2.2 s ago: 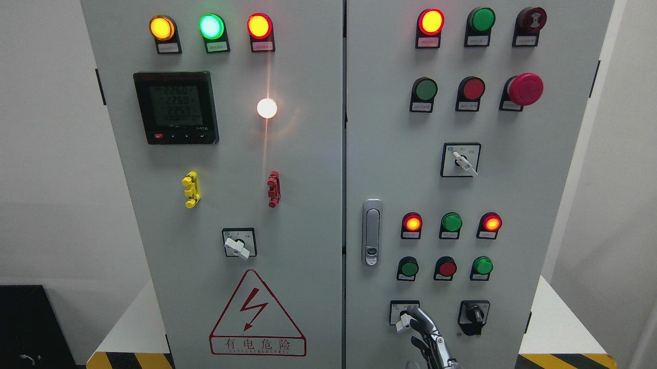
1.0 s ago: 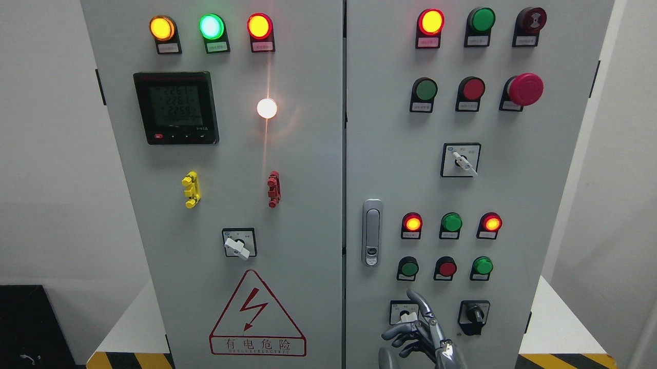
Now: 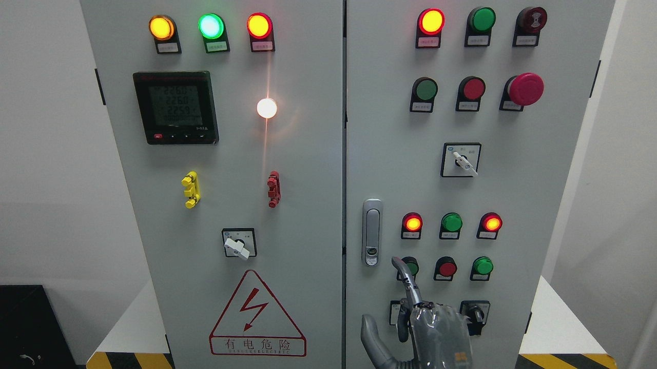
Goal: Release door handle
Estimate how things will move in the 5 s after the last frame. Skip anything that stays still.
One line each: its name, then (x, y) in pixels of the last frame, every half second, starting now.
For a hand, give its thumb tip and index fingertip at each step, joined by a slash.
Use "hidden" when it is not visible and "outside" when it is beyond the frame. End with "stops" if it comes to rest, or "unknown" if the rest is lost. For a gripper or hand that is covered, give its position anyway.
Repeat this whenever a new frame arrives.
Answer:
grey robot hand: (366, 317)/(395, 260) (361, 314)/(385, 257) (357, 309)/(375, 253) (353, 307)/(371, 252) stops

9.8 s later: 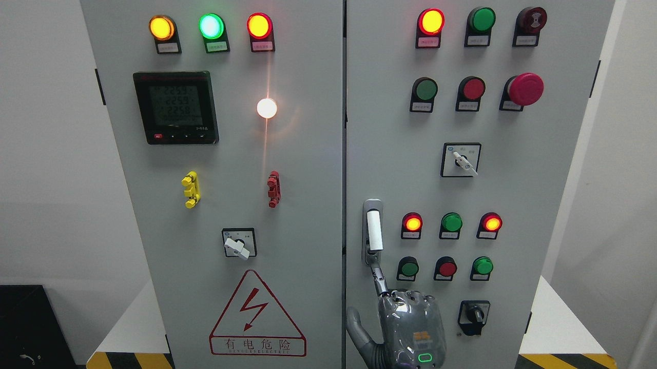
grey robot hand: (351, 310)/(372, 256) (354, 310)/(369, 285) (349, 309)/(375, 299) (344, 309)/(382, 313) (346, 290)/(388, 302) (350, 276)/(391, 287) (354, 266)/(394, 277) (358, 256)/(397, 269) (361, 250)/(400, 266) (363, 247)/(401, 263) (363, 246)/(401, 262)

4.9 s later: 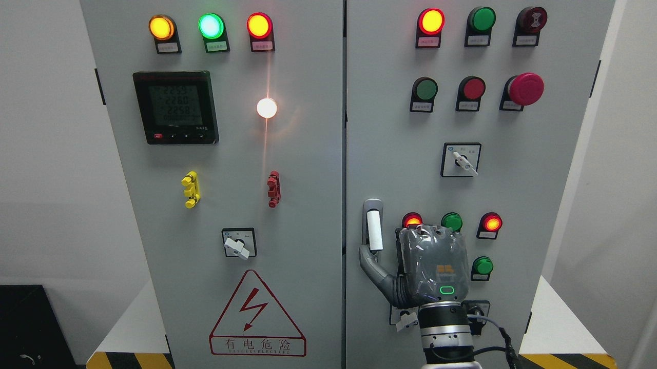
grey robot hand: (363, 246)/(401, 262) (363, 245)/(401, 262) (364, 245)/(401, 262) (365, 244)/(402, 262) (366, 244)/(402, 262) (368, 244)/(404, 263) (369, 244)/(405, 263) (371, 243)/(407, 263) (375, 242)/(411, 262) stops

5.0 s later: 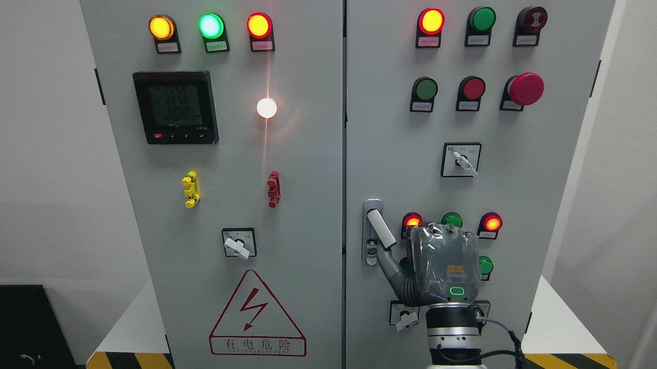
grey robot hand: (380, 244)/(413, 261) (381, 243)/(414, 261) (384, 240)/(416, 260) (388, 238)/(419, 258) (390, 236)/(420, 257) (390, 235)/(421, 256) (391, 234)/(422, 255) (394, 233)/(424, 254) stops

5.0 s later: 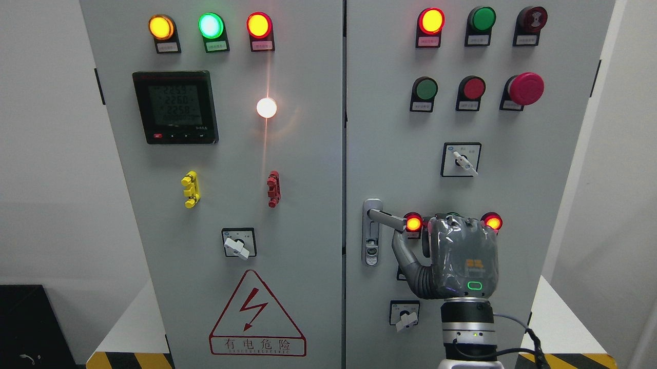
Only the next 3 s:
grey robot hand: (397, 231)/(427, 253) (397, 231)/(427, 253) (397, 231)/(427, 253) (397, 234)/(426, 259) (396, 241)/(425, 266) (397, 264)/(425, 280) (415, 280)/(443, 270)

